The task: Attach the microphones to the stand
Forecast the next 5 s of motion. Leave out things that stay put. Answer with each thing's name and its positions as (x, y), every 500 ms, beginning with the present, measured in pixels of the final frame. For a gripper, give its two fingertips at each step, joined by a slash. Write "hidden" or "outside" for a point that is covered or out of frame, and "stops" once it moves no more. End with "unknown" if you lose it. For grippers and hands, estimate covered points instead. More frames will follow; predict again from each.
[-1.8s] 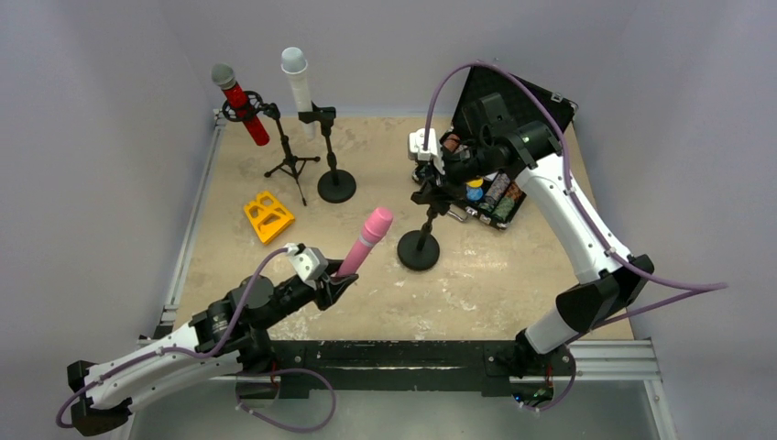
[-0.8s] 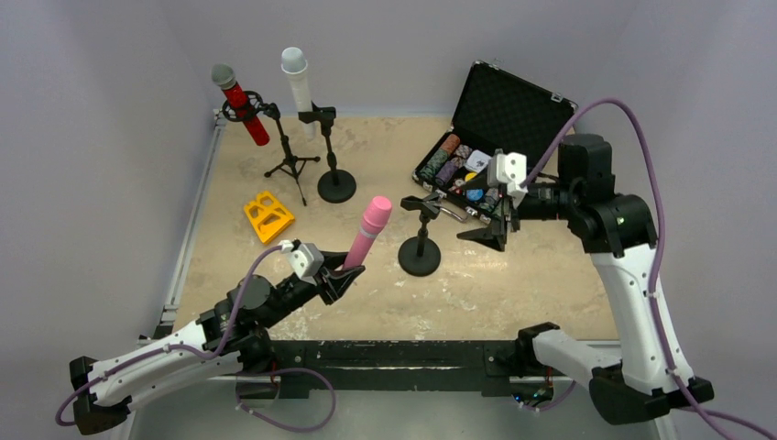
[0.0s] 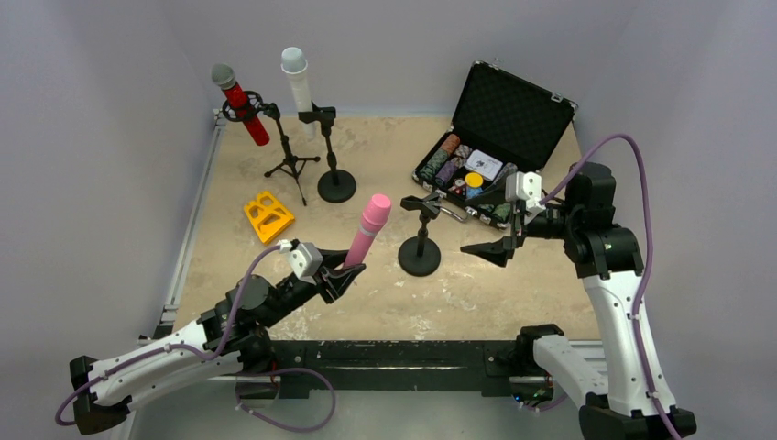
pink microphone: (368, 232) (370, 233) (370, 233) (370, 231) (373, 218) (378, 199) (388, 188) (397, 189) (406, 191) (403, 200) (400, 208)
robot's left gripper: (356, 252)/(365, 262) (357, 252)/(365, 263) (358, 252)/(367, 263) (358, 251)/(367, 262) (359, 242)/(368, 252) (363, 217)/(373, 227) (378, 205)/(387, 215) (394, 207)/(402, 217) (404, 209)/(411, 220) (399, 206)/(410, 222) (375, 206)/(395, 235)
robot's right gripper: (461, 246)/(466, 201) (461, 248)/(464, 203) (460, 249)/(464, 204) (460, 249)/(463, 204) (458, 236)/(460, 193) (433, 218)/(432, 180) (426, 224)/(424, 195) (425, 216)/(424, 205) (424, 225)/(422, 201) (428, 229)/(425, 196) (445, 233)/(445, 195)

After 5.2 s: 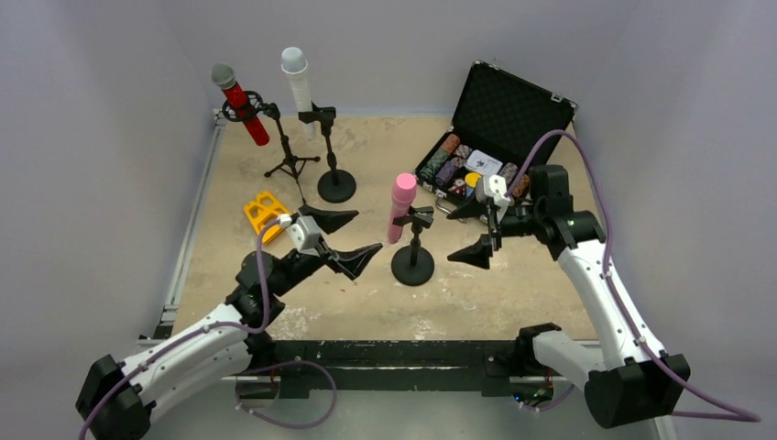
robot's left gripper: (358, 211)/(380, 242) (325, 222)/(353, 249) (312, 233)/(342, 254) (321, 241)/(349, 262) (337, 247)/(360, 271) (349, 254)/(368, 280) (359, 257)/(376, 282) (371, 270)/(384, 300) (384, 284)/(393, 321) (399, 285)/(410, 323) (407, 257)/(425, 285)
robot's right gripper: (448, 256)/(447, 217) (446, 274)/(443, 235) (446, 274)/(444, 234) (446, 272)/(444, 232) (447, 272)/(445, 233) stops

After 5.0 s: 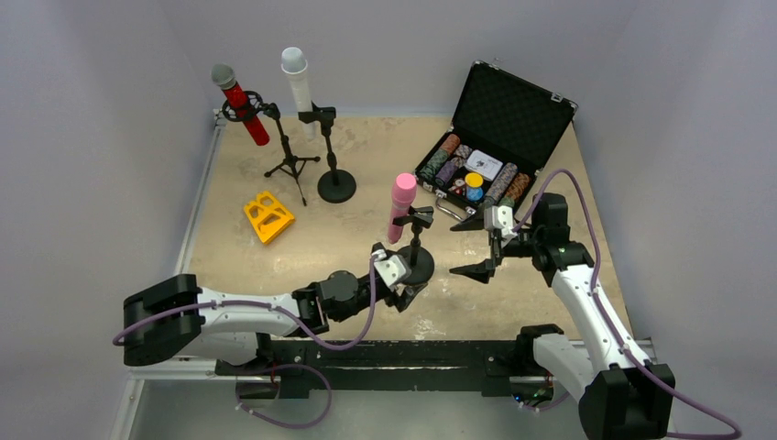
pink microphone: (401, 208) (400, 206) (401, 204) (405, 205) (406, 205) (406, 205) (400, 205) (380, 178) (362, 134) (365, 141) (365, 165)
black round-base microphone stand: (413, 248) (413, 248) (415, 242) (416, 241) (416, 241) (416, 241) (416, 243) (396, 220) (376, 179) (378, 188) (381, 199)
robot's left gripper: (409, 254)/(427, 281) (424, 233)/(438, 245) (424, 227)/(431, 232) (427, 234)/(427, 234) (399, 245)/(405, 252) (335, 238)/(359, 262) (321, 247)/(344, 270) (309, 246)/(333, 268) (302, 245)/(327, 265) stops
robot's right gripper: (449, 269)/(450, 229) (450, 269)/(450, 229) (450, 268)/(451, 229) (450, 269)/(451, 229) (449, 268)/(449, 229) (421, 242)/(422, 212) (411, 219)/(410, 213) (389, 192)/(389, 186) (370, 152)/(371, 146) (373, 160)/(374, 156) (378, 178)/(382, 161)

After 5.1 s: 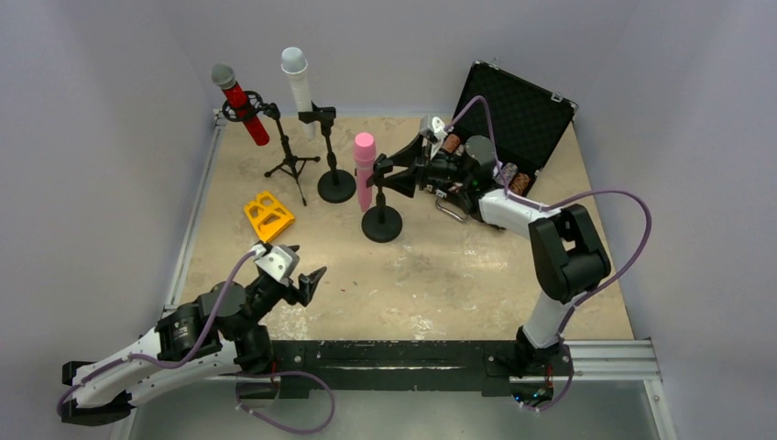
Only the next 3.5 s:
robot's left gripper: (301, 246)/(326, 266) (284, 242)/(319, 265) (279, 229)/(317, 247) (239, 208)/(281, 210) (240, 221)/(281, 224) stops
robot's right gripper: (379, 181)/(383, 161) (399, 202)/(406, 177) (462, 208)/(483, 177) (503, 214)/(536, 193) (508, 214)/(540, 199) (514, 205)/(547, 198) stops

